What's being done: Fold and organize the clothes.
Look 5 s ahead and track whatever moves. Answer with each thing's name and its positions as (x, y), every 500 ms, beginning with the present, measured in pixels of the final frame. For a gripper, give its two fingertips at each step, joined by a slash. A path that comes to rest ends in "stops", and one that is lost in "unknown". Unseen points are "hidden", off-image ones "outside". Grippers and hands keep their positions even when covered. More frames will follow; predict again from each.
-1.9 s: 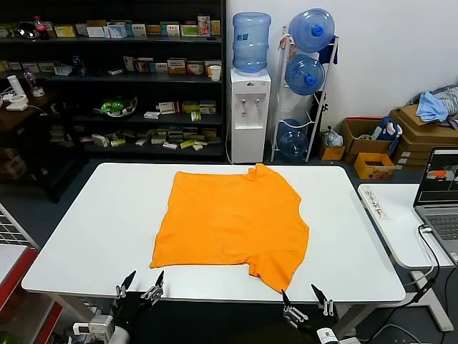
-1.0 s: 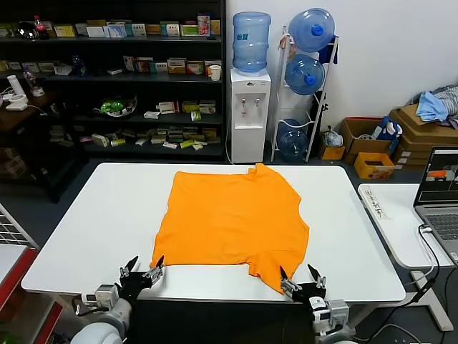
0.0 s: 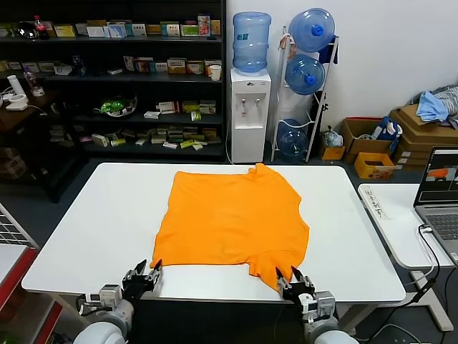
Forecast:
orange T-shirt: (235, 223) (235, 223) (237, 232) (240, 239) (239, 226) (237, 219) stops
left gripper: (146, 259)/(162, 259) (153, 261)/(155, 261) (150, 266)/(152, 266) (151, 265)/(153, 265) (157, 239)/(159, 239) (158, 226)/(160, 226) (154, 223)/(164, 223) (149, 240)/(171, 239) (152, 246)/(170, 245) (157, 247)/(167, 246) (162, 249)/(165, 248)
right gripper: (276, 267)/(291, 266) (286, 268)/(288, 268) (294, 277)/(297, 277) (299, 279)/(301, 279) (297, 245)/(299, 245) (292, 226)/(294, 226) (286, 219)/(295, 219) (290, 234)/(313, 232) (295, 242)/(315, 240) (300, 248)/(313, 247) (304, 253)/(311, 253)

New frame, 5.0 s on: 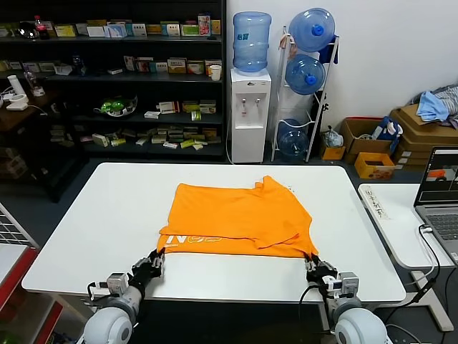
orange T-shirt: (237, 219) (237, 223) (236, 243) (238, 250) stops
left gripper: (162, 249)/(165, 248) (159, 249)/(161, 248) (150, 267)/(152, 267) (139, 259)/(149, 259) (133, 226)/(153, 225) (143, 206)/(165, 205) (156, 208)/(176, 207) (163, 208)/(182, 208) (169, 208)/(180, 209) (172, 209)/(175, 209) (169, 205)/(171, 205)
right gripper: (304, 253)/(311, 253) (310, 257)/(312, 257) (321, 279)/(323, 279) (321, 262)/(333, 261) (308, 219)/(329, 218) (282, 195)/(305, 195) (268, 200)/(288, 199) (268, 205)/(286, 203) (274, 207)/(284, 205) (279, 206)/(282, 206) (285, 204)/(287, 204)

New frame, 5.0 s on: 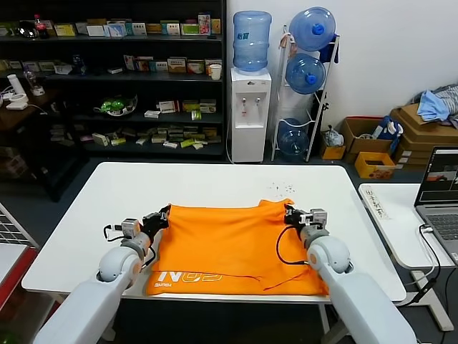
orange T-shirt: (238, 250) (238, 259) (238, 265) (239, 267) (240, 267) (240, 267) (240, 267) (228, 264) (172, 259) (161, 257) (159, 255)
left gripper: (169, 205)/(171, 205) (172, 219)/(174, 219) (171, 229)/(175, 230) (162, 236)/(175, 239) (156, 247)/(178, 249) (158, 254)/(176, 255) (163, 257)/(170, 257) (152, 247)/(156, 247) (95, 239)/(99, 239) (106, 241)/(109, 241) (135, 238)/(138, 238)
right gripper: (285, 204)/(287, 204) (297, 224)/(300, 224) (301, 238)/(306, 238) (300, 243)/(314, 241) (303, 248)/(328, 246) (306, 251)/(335, 249) (307, 251)/(336, 249) (305, 248)/(334, 246) (299, 242)/(327, 240) (298, 243)/(326, 241) (300, 246)/(328, 245)

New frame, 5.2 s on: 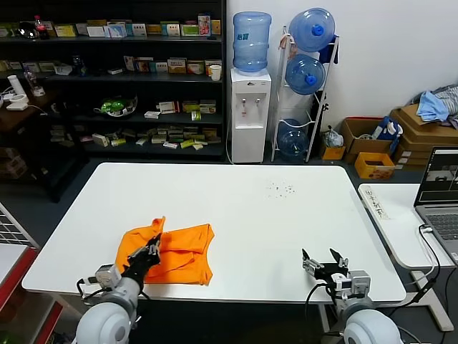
orange T-shirt: (164, 254) (171, 255) (173, 256) (173, 257) (173, 257) (173, 257) (173, 257) (159, 254) (125, 248) (91, 241) (90, 240)
left gripper: (158, 234)/(161, 234) (181, 233)/(184, 232) (177, 232)/(190, 230) (153, 239)/(172, 236) (127, 247)/(149, 245) (121, 252)/(141, 250) (131, 253)/(139, 252) (123, 247)/(126, 247) (92, 233)/(94, 233) (60, 219)/(63, 220) (82, 220)/(85, 220)
right gripper: (303, 249)/(330, 248) (302, 249)/(329, 249) (301, 249)/(328, 249) (300, 248)/(327, 249) (298, 248)/(325, 249) (298, 248)/(325, 248) (298, 248)/(326, 248) (298, 248)/(325, 247) (296, 245)/(323, 244) (295, 242)/(322, 241) (298, 243)/(326, 243)

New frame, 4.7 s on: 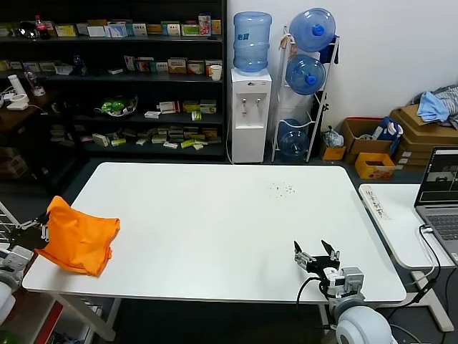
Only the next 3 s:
orange T-shirt: (77, 239) (98, 241) (173, 244) (215, 247) (230, 250) (233, 252) (233, 252)
left gripper: (47, 214)/(50, 214) (104, 224)/(108, 224) (198, 224)/(201, 224) (248, 226)/(251, 226) (228, 227)/(240, 228) (157, 245)/(182, 246) (127, 255)/(155, 255)
right gripper: (294, 241)/(321, 240) (301, 245)/(328, 245) (310, 249)/(338, 252) (314, 245)/(341, 248) (315, 231)/(343, 231) (323, 230)/(354, 228) (331, 244)/(361, 241)

